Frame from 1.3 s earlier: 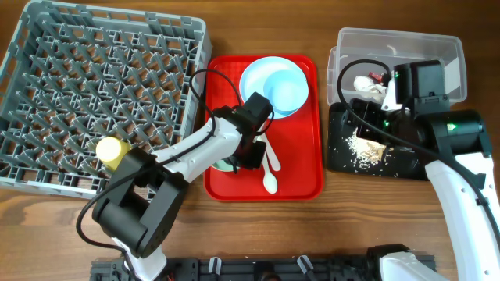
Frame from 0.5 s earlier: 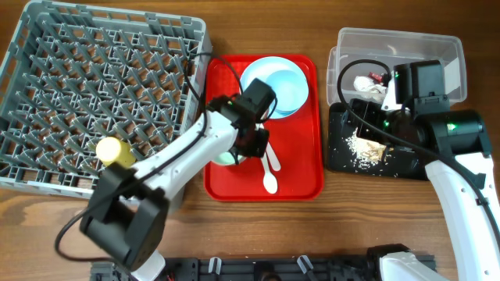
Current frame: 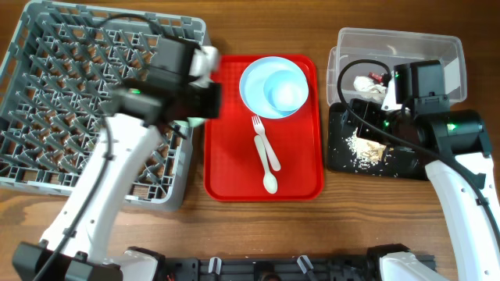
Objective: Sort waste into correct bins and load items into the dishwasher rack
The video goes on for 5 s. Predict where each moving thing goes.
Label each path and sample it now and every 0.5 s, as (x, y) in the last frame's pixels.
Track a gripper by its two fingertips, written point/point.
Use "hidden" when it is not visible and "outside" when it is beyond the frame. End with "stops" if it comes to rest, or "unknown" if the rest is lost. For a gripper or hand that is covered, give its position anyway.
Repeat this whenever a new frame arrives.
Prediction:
pale green bowl: (187, 106) (172, 96) (156, 86) (141, 79) (129, 86) (129, 76) (130, 76) (128, 82) (123, 90) (121, 94) (121, 94)
robot's left gripper: (219, 101)/(219, 101) (155, 79)/(155, 79) (154, 69)/(154, 69) (145, 72)/(145, 72) (136, 75)/(136, 75) (134, 68)/(134, 68) (138, 70)/(138, 70) (138, 86)/(140, 81) (119, 118)/(123, 94) (108, 124)/(118, 97) (129, 113)/(159, 95)

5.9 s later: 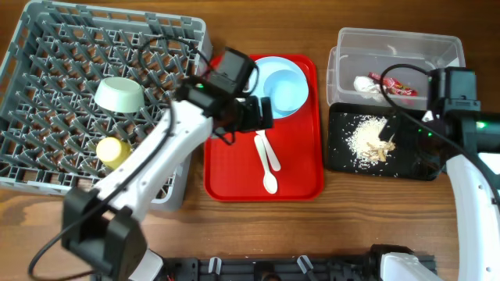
light blue bowl: (285, 91) (285, 91) (285, 91) (285, 91) (274, 90) (262, 88) (218, 72) (176, 64) (162, 70) (150, 80) (155, 79)
light blue plate: (273, 87) (273, 87) (273, 87) (273, 88) (263, 93) (252, 99) stops
robot's left gripper: (232, 128)/(271, 121) (254, 91)/(291, 99) (282, 76)/(310, 99) (280, 113)/(290, 123) (274, 123)/(275, 123) (277, 110)/(277, 110) (225, 70)/(225, 70) (178, 54)/(178, 54) (163, 58)/(163, 58) (138, 75)/(139, 55) (151, 64)/(167, 52)

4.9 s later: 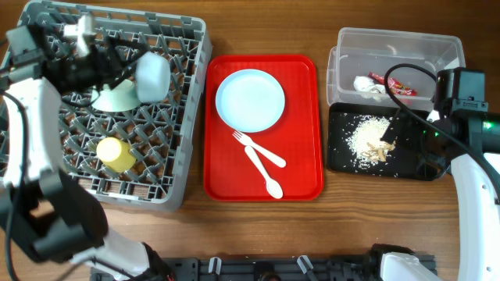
light blue bowl: (152, 77) (168, 87) (165, 87) hidden (162, 82) (156, 57) (162, 59) (157, 70) (149, 81) (148, 84) (148, 85)
robot's left gripper: (140, 64)/(149, 49) (174, 75)/(204, 70) (160, 81)/(199, 81) (182, 95)/(192, 96) (191, 77)/(191, 77) (174, 51)/(174, 51) (169, 55)/(169, 55) (153, 62)/(153, 60) (129, 71)/(124, 58) (111, 69)/(111, 56) (150, 93)/(174, 79)

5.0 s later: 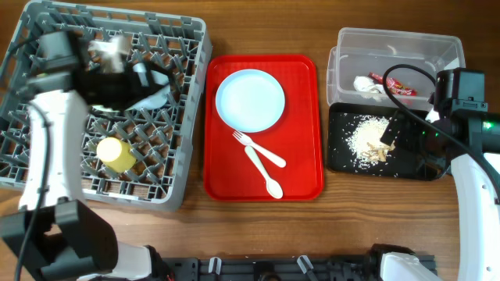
white plastic spoon: (264, 173) (264, 173) (264, 173) (262, 173) (257, 174) (252, 175) (247, 168) (243, 160) (238, 153) (190, 129) (176, 120)
robot's left gripper: (150, 93)/(174, 79) (210, 125)/(248, 113) (244, 164)/(278, 146) (244, 180)/(274, 165) (244, 183)/(262, 174) (249, 181)/(255, 178) (253, 176)/(254, 175) (248, 168)/(248, 167) (240, 149)/(240, 149) (184, 112)/(184, 112) (170, 115)/(175, 116)

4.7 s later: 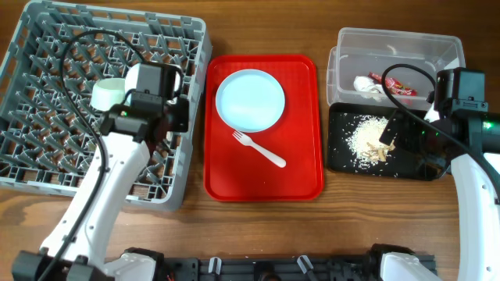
white plastic spoon: (171, 119) (179, 121) (181, 119) (182, 117) (185, 116) (187, 116) (187, 116) (187, 117) hidden hidden hidden
yellow cup: hidden (116, 155) hidden hidden hidden (130, 151) stops
robot's left gripper: (171, 110)/(171, 110) (169, 119)/(180, 120) (175, 144)/(175, 144) (188, 145)/(189, 145) (187, 161)/(187, 161) (181, 181)/(183, 181) (180, 184)/(182, 184) (180, 164)/(184, 163) (195, 127)/(200, 126) (210, 156)/(210, 156) (199, 174)/(199, 174)

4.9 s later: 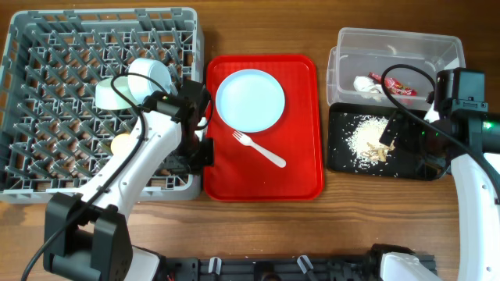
white plastic fork: (259, 149) (259, 149) (259, 149) (259, 149) (259, 149) (259, 149) (259, 149) (259, 149) (259, 149) (257, 154) (253, 161)
robot's left gripper: (200, 173)/(200, 173) (196, 177)/(196, 177) (193, 179)/(193, 179) (190, 178)/(201, 177) (236, 142)/(266, 134) (240, 152)/(273, 134) (243, 154)/(277, 136) (242, 159)/(273, 141) (241, 162)/(270, 146) (245, 161)/(255, 156) (249, 159)/(249, 159)

